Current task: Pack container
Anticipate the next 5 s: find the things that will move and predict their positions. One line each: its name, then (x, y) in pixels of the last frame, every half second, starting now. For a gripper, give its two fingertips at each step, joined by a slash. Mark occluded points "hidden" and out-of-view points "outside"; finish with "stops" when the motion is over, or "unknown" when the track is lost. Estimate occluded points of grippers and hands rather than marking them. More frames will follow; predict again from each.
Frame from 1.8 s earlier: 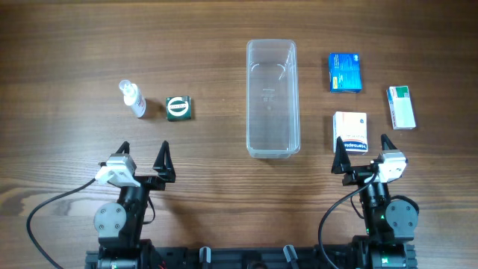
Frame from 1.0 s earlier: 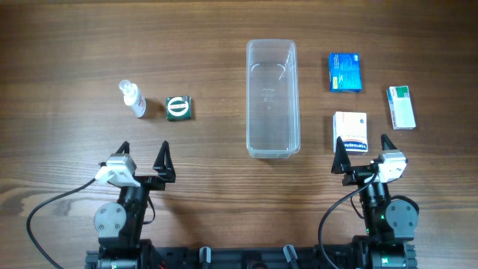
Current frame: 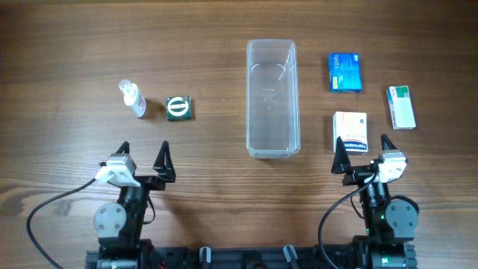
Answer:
white Hansaplast box: (350, 133) (350, 133) (350, 133) (350, 133) (350, 133) (350, 133) (350, 133) (351, 129) (334, 100) (288, 53) (279, 57)
robot's right gripper: (341, 138)/(381, 135) (343, 137)/(384, 135) (351, 132)/(390, 128) (349, 110)/(392, 104) (327, 104)/(362, 105) (335, 127)/(370, 128) (333, 140)/(367, 140) (338, 136)/(361, 137) (335, 98)/(357, 100) (274, 56)/(298, 54) (265, 61)/(287, 61)

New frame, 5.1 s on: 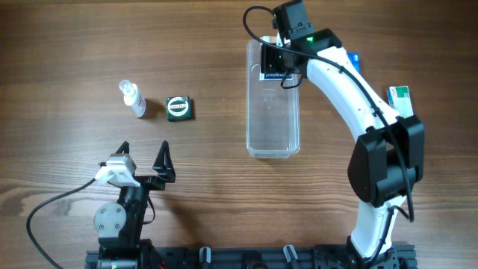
white Hansaplast box: (276, 58) (272, 68) (270, 72) stops
blue box: (345, 72) (345, 72) (345, 72) (345, 72) (345, 72) (345, 72) (344, 72) (333, 49) (279, 60) (270, 61) (270, 62)
robot's right gripper: (263, 62)/(285, 62) (258, 67)/(281, 66) (255, 63)/(283, 62) (338, 32)/(378, 32) (327, 63)/(361, 61) (329, 74)/(360, 74) (333, 76)/(357, 76) (325, 57)/(351, 57) (260, 65)/(287, 61) (258, 66)/(284, 65) (258, 67)/(284, 66)

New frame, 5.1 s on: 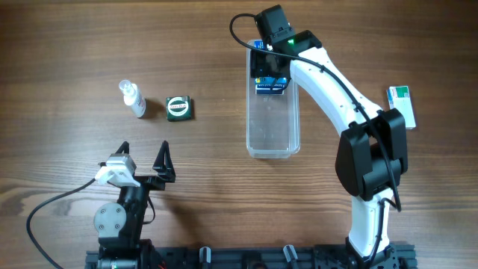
blue box: (270, 62) (273, 104) (273, 111) stops
white and green box: (401, 108) (401, 108) (401, 108) hidden (401, 108) (401, 108) (399, 108) (397, 110) (397, 110) (397, 110) (398, 84)
robot's right gripper: (257, 67)/(284, 66) (259, 66)/(287, 65) (266, 77)/(292, 75) (305, 59)/(337, 58) (391, 91)/(428, 91) (385, 110)/(419, 108) (382, 113)/(407, 113) (387, 98)/(410, 102) (385, 106)/(406, 117) (388, 107)/(403, 116) (387, 83)/(402, 91)

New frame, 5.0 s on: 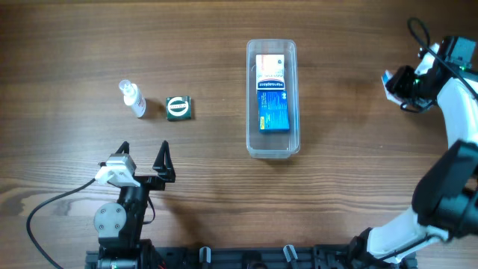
white and green box: (398, 84) (319, 67) (274, 66) (271, 71) (271, 79) (270, 81) (270, 79) (268, 77) (267, 75) stops
robot's right gripper: (387, 83)/(402, 91) (320, 60)/(336, 62) (266, 67)/(283, 67) (267, 67)/(284, 69) (263, 64)/(284, 67) (273, 97)/(277, 97) (269, 106)/(269, 106) (271, 107)/(271, 107) (272, 100)/(272, 100) (272, 89)/(276, 90) (375, 52)/(411, 76)

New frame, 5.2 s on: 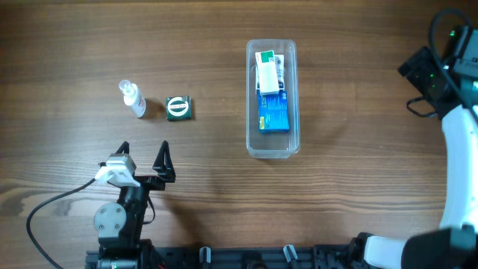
robot's left gripper: (128, 143)/(164, 142) (128, 143)/(164, 142) (120, 129)/(163, 136) (107, 71)/(152, 73) (110, 67)/(148, 66) (120, 87)/(155, 85) (116, 91)/(151, 90) (116, 89)/(151, 91) (119, 92)/(150, 94) (127, 93)/(144, 94) (129, 93)/(141, 94)
robot's right gripper: (414, 65)/(444, 95) (399, 80)/(424, 107) stops

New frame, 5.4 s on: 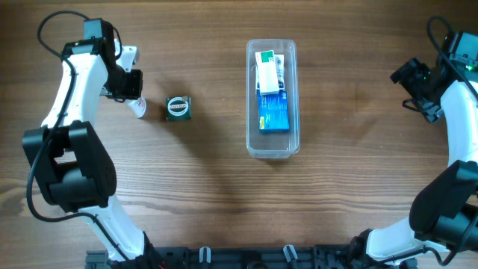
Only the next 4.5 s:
small white bottle: (133, 99) (151, 81) (249, 84) hidden hidden (259, 103) (258, 106) stops
robot's left gripper: (131, 94)/(140, 95) (146, 76)/(156, 78) (242, 75)/(252, 81) (265, 85)/(276, 87) (259, 90)/(270, 92) (253, 93)/(264, 95) (250, 96)/(262, 98) (249, 93)/(265, 95) (232, 66)/(270, 71) (136, 85)/(178, 76)

